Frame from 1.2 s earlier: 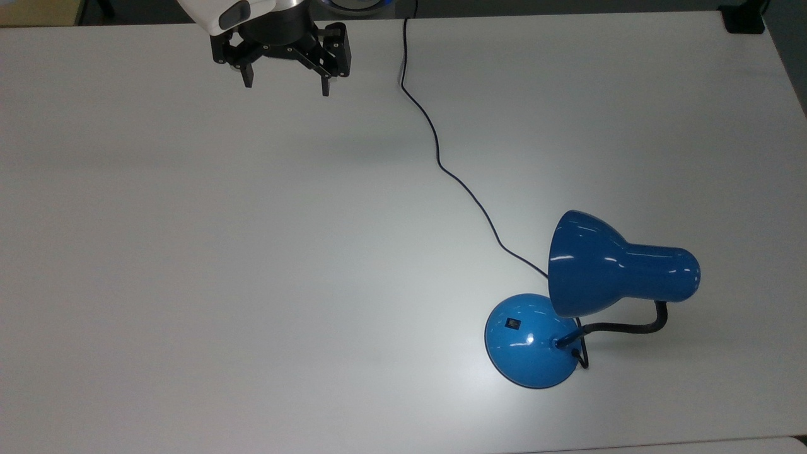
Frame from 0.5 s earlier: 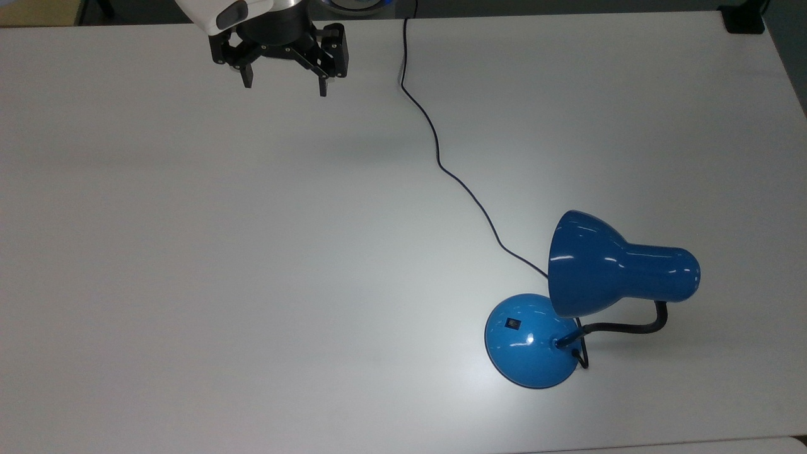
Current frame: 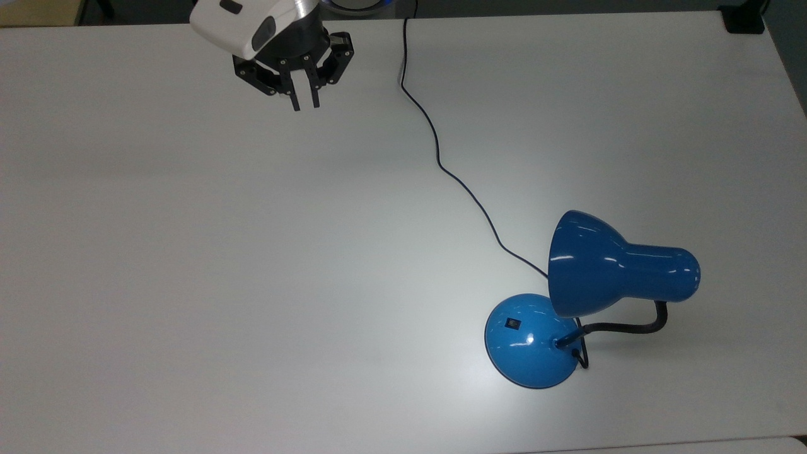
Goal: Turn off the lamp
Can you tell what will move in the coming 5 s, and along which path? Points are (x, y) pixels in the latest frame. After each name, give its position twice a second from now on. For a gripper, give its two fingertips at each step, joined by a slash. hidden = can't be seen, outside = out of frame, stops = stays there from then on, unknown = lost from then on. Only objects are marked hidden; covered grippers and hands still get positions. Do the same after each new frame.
gripper: (293, 102)/(317, 99) (360, 171)/(361, 171) (429, 238)/(430, 238) (473, 273)/(474, 273) (497, 303)/(497, 303) (511, 316)/(511, 316) (511, 322)/(511, 321) (508, 320)/(508, 320) (488, 291)/(512, 275) (477, 276)/(521, 245) (485, 257)/(526, 226)

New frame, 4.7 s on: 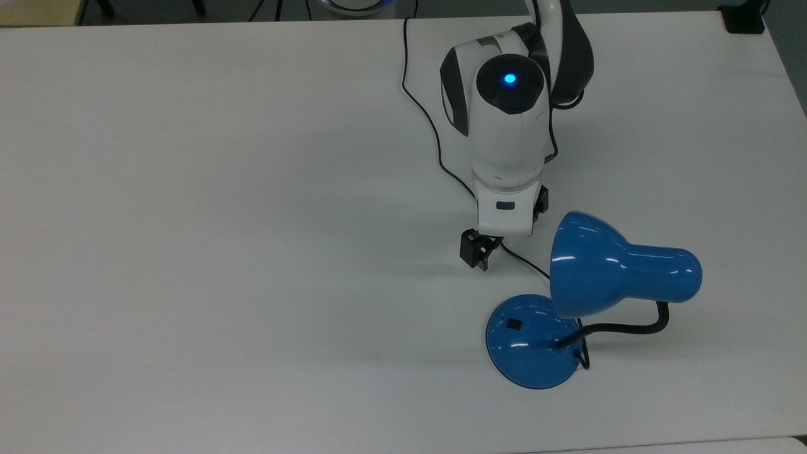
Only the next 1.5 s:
gripper: (486, 265)/(528, 234) (478, 253)/(517, 221) (464, 232)/(512, 211) (375, 118)/(437, 108)

